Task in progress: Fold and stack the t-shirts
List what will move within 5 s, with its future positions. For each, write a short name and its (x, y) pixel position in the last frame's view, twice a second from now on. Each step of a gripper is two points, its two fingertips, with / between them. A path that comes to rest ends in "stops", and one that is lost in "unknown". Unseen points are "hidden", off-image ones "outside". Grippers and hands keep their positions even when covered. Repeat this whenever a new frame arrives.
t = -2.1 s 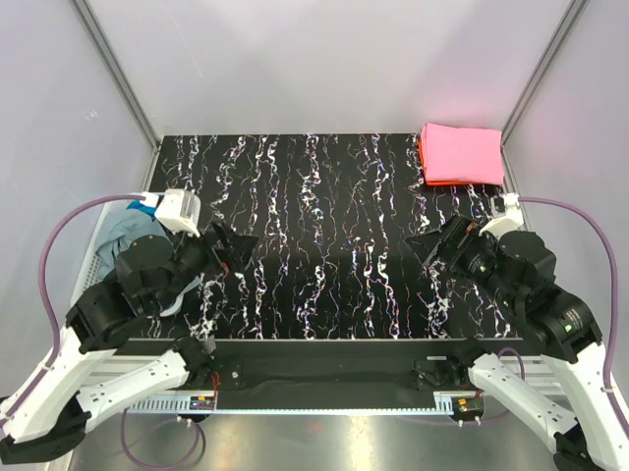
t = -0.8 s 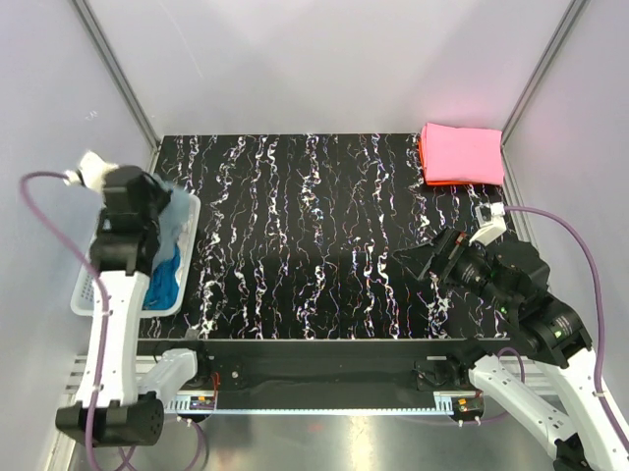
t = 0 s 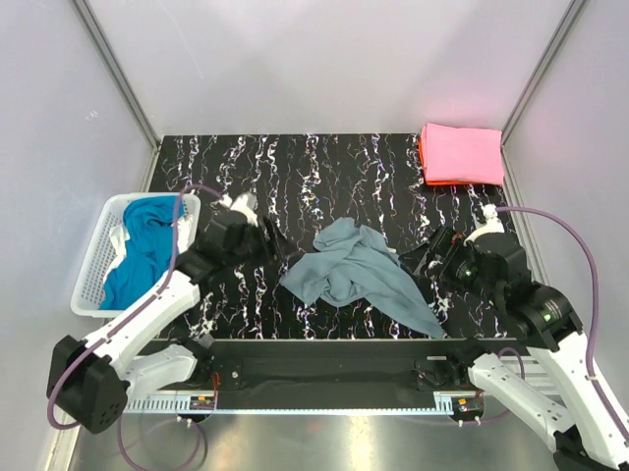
robot's left gripper: (277, 253)/(296, 248) (282, 282)/(304, 280) (295, 287)/(303, 287) (275, 267)/(279, 266) (267, 279)/(285, 277) (268, 281)/(284, 284) (266, 278)/(276, 280) (271, 253)/(271, 253) (273, 269)/(282, 272) (268, 280)/(280, 285) (267, 272)/(278, 276)
robot's right gripper: (400, 257)/(429, 269) (360, 244)/(382, 252) (354, 261)/(373, 266) (344, 235)/(362, 240) (349, 239)/(366, 244) (352, 242)/(369, 247) (353, 241)/(371, 246) (364, 272)/(382, 278) stops

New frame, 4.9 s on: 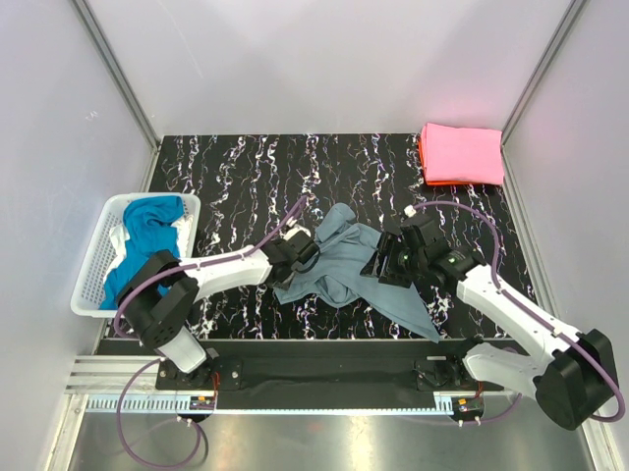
grey-blue t-shirt: (355, 271) (354, 270) (353, 269) (351, 269) (351, 269) (349, 268) (335, 257) (311, 251) (301, 252) (301, 252) (315, 251)
robot's left gripper: (267, 275)/(278, 280) (265, 267)/(275, 272) (264, 262)/(274, 267) (265, 258)/(275, 263) (263, 258)/(270, 261) (264, 257)/(264, 257) (263, 215)/(263, 215) (240, 206)/(240, 206) (239, 214)/(239, 214) (241, 213)/(241, 213) (226, 213)/(226, 213)
robot's right gripper: (362, 274)/(379, 279) (362, 273)/(380, 278) (362, 272)/(380, 278) (362, 272)/(380, 278) (362, 271)/(380, 277) (361, 269)/(379, 274) (364, 283)/(381, 288) (373, 303)/(392, 310) (282, 273)/(305, 266) (278, 271)/(293, 260) (339, 247)/(339, 247)

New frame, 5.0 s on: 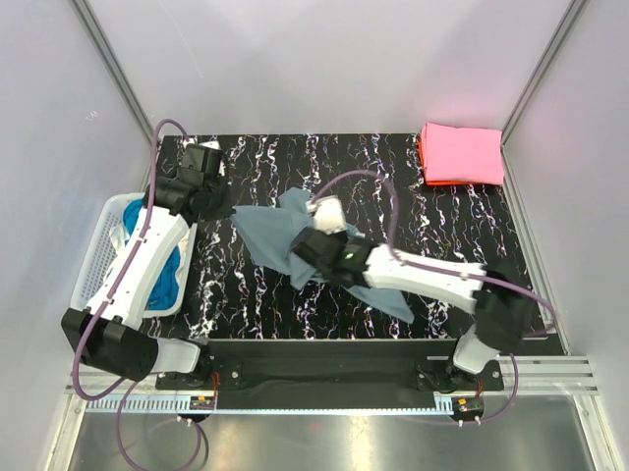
grey-blue t-shirt: (313, 250) (355, 263) (339, 273) (332, 277) (332, 276) (333, 274) (341, 277) (344, 278) stops
robot's left gripper: (226, 213)/(226, 213) (217, 212)/(217, 212) (205, 216)/(205, 216) (210, 224)/(210, 224) (211, 222)/(211, 222) (190, 212)/(190, 212) (214, 231)/(214, 231) (230, 244)/(230, 244) (228, 237)/(228, 237) (228, 231)/(228, 231) (230, 227)/(230, 227)
robot's right gripper: (339, 247)/(339, 247) (410, 236)/(410, 236) (408, 253)/(409, 253) (320, 271)/(335, 263) (317, 266)/(324, 261) (424, 240)/(424, 240) (444, 255)/(447, 257) (423, 248)/(438, 263) (440, 281)/(445, 299) (439, 297)/(442, 311) (441, 303)/(441, 304)

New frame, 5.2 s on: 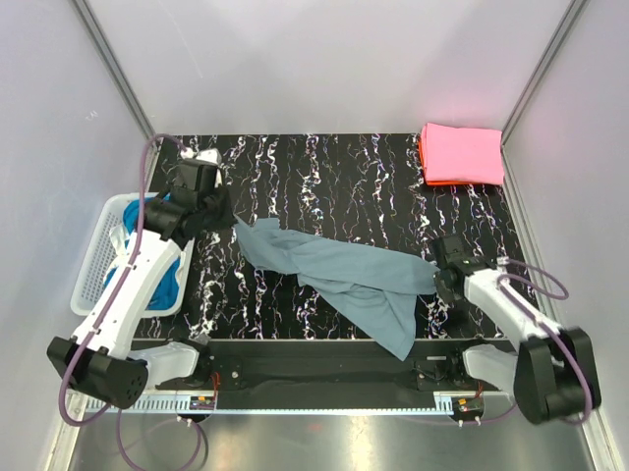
grey-blue t-shirt: (346, 278) (365, 204) (339, 263) (332, 288) (304, 287) (289, 290) (345, 308) (327, 254) (324, 238) (326, 237) (309, 217)
robot's left gripper: (232, 218)/(232, 218) (152, 123)/(152, 123) (96, 206)/(96, 206) (205, 130)/(205, 130) (69, 131)/(69, 131) outside (161, 94)/(161, 94) (247, 134)/(247, 134) (258, 134)/(258, 134) (248, 133)/(248, 133) (180, 82)/(180, 82)
robot's right gripper: (442, 288)/(442, 288) (521, 140)/(521, 140) (576, 242)/(576, 242) (462, 141)/(462, 141) (544, 138)/(544, 138) (617, 264)/(617, 264) (510, 136)/(510, 136) (443, 159)/(443, 159) (427, 147)/(427, 147) (455, 142)/(455, 142) (503, 111)/(503, 111)

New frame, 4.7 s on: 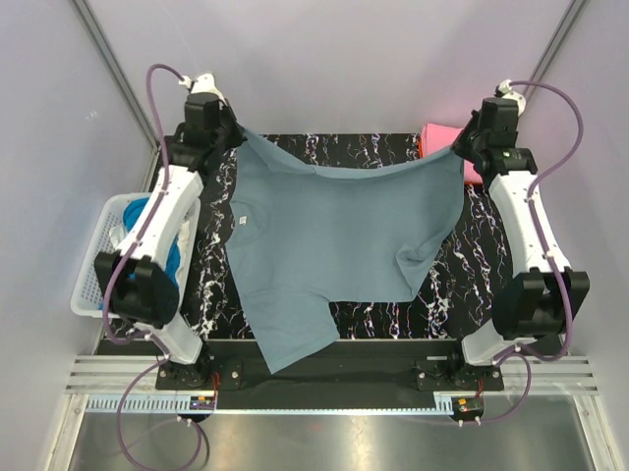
grey-blue t-shirt: (327, 239) (293, 197) (325, 251) (338, 264) (337, 246) (336, 227) (336, 229) (336, 237) stops
robot's left gripper: (238, 127)/(238, 127) (65, 122)/(65, 122) (72, 155)/(72, 155) (223, 99)/(223, 99) (249, 116)/(249, 116) (245, 107)/(245, 107) (235, 138)/(235, 138) (236, 185)/(236, 185) (240, 223)/(240, 223) (242, 221)/(242, 221) (252, 239)/(252, 239)
robot's right gripper: (459, 142)/(459, 142) (565, 156)/(565, 156) (572, 203)/(572, 203) (470, 149)/(470, 149) (437, 144)/(437, 144) (439, 131)/(439, 131) (446, 147)/(446, 147) (441, 177)/(441, 177) (444, 194)/(444, 194) (450, 195)/(450, 195) (451, 196)/(451, 196)

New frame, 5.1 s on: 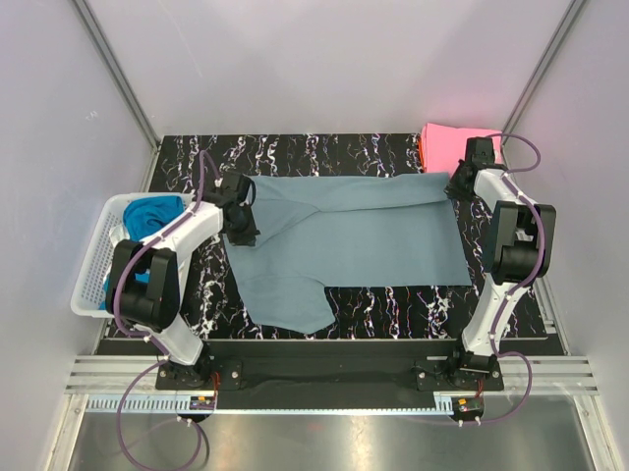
grey-blue t-shirt: (336, 241) (336, 241) (336, 241) (336, 243) (336, 245) (336, 246) (337, 250) stops
robot's left gripper: (253, 243)/(253, 243) (249, 246)/(262, 241) (250, 276)/(263, 272) (242, 282)/(256, 278) (244, 267)/(259, 263) (260, 273)/(273, 269) (246, 285)/(260, 280) (248, 212)/(266, 206) (243, 224)/(261, 217) (245, 233)/(261, 227) (250, 237)/(267, 232)
robot's right gripper: (451, 196)/(451, 196) (456, 197)/(465, 202) (454, 241)/(462, 247) (457, 272)/(464, 278) (464, 261)/(467, 264) (441, 250)/(441, 250) (452, 274)/(452, 274) (454, 219)/(463, 227) (453, 227)/(460, 234) (457, 228)/(457, 229) (456, 220)/(460, 224)

